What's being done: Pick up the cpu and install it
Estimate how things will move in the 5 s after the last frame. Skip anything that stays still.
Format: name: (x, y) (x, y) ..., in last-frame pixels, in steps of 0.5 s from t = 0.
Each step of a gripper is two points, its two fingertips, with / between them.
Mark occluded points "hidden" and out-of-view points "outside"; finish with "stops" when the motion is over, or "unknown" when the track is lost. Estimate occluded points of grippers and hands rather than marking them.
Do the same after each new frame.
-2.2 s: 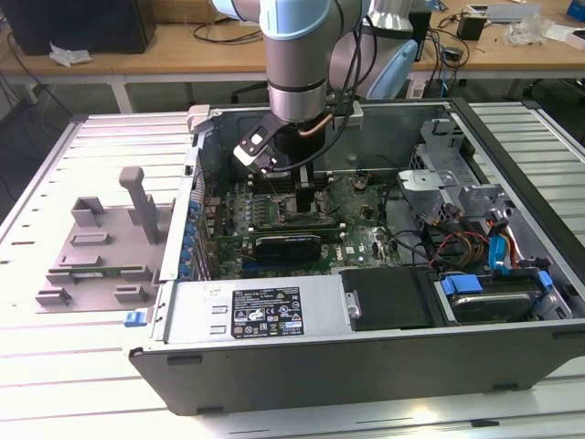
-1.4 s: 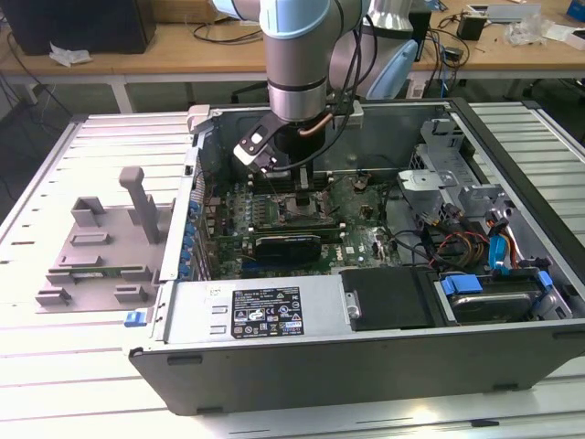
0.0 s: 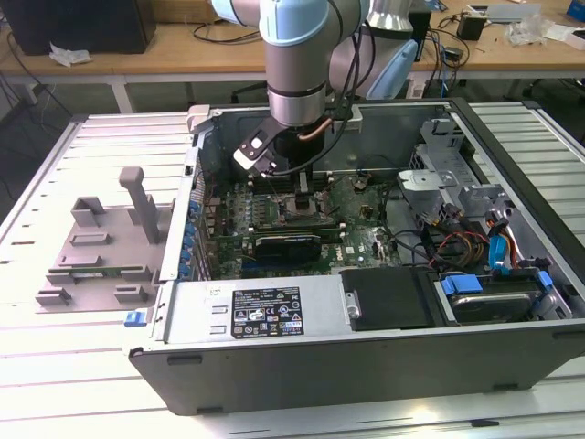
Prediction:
gripper: (301, 207)/(301, 207) (302, 207)/(301, 207) (302, 207)/(302, 207) (302, 203)/(302, 203) (302, 197)/(302, 196) (303, 186)/(303, 186) stops

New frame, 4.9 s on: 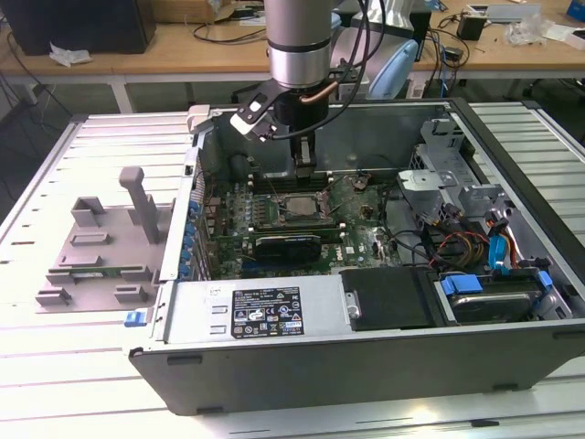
gripper: (303, 185)/(303, 184) (303, 185)/(303, 184) (304, 185)/(304, 184) (314, 184)/(314, 184) (321, 184)/(321, 184) (321, 183)/(321, 183) (321, 179)/(321, 178) (323, 178)/(323, 177) (338, 177)/(338, 177) (348, 177)/(348, 177) (358, 177)/(358, 177)

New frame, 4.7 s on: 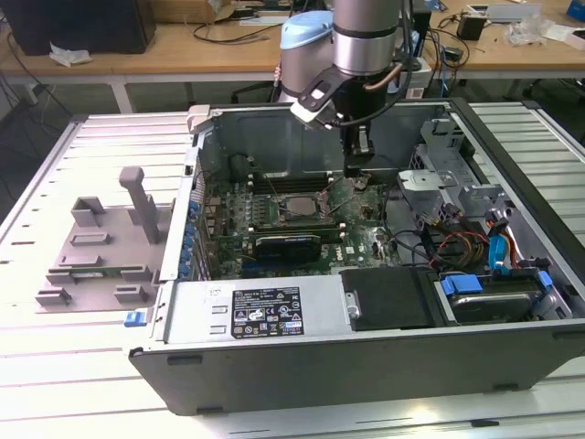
metal CPU socket retention frame: (338, 195) (338, 195) (338, 195) (338, 195) (338, 195) (338, 195) (338, 195) (334, 193) (331, 192) (328, 191) (324, 190)
gripper: (351, 177)/(351, 177) (359, 178)/(359, 178) (363, 181)/(363, 181) (363, 186)/(363, 186) (362, 191)/(362, 191) (361, 191)/(361, 191) (358, 191)/(358, 190) (353, 190)/(353, 190) (346, 188)/(346, 188) (342, 187)/(342, 187) (338, 186)/(338, 186)

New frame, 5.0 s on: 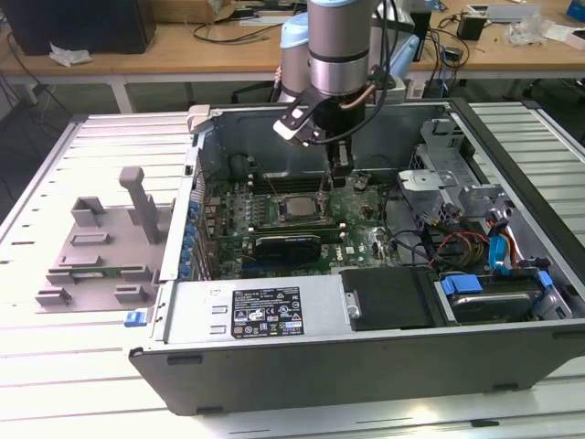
metal CPU socket retention frame: (324, 190) (322, 190) (313, 196) (303, 204) stops
gripper: (338, 186)/(338, 186) (334, 186)/(334, 186) (331, 186)/(331, 186) (329, 186)/(329, 186) (325, 186)/(325, 186) (319, 187)/(319, 187) (315, 191)/(315, 191) (310, 195)/(310, 195) (304, 197)/(304, 197) (301, 200)/(301, 200) (299, 202)/(299, 202)

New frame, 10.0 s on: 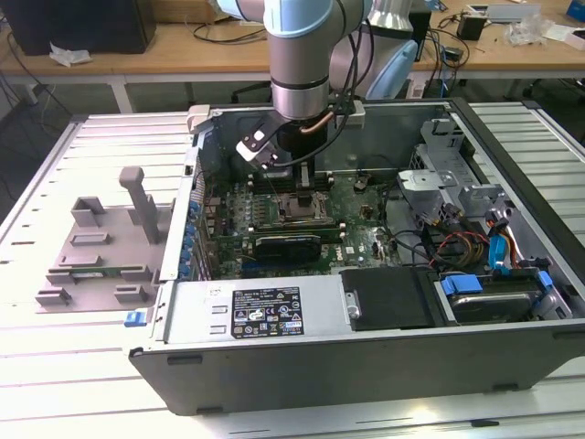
gripper: (304, 203)/(304, 203) (304, 200)/(304, 200) (303, 199)/(303, 198) (301, 196)/(301, 196) (295, 198)/(295, 198) (288, 203)/(288, 203) (283, 204)/(283, 204) (283, 200)/(283, 200) (295, 199)/(295, 198) (308, 198)/(308, 198) (309, 194)/(309, 194)

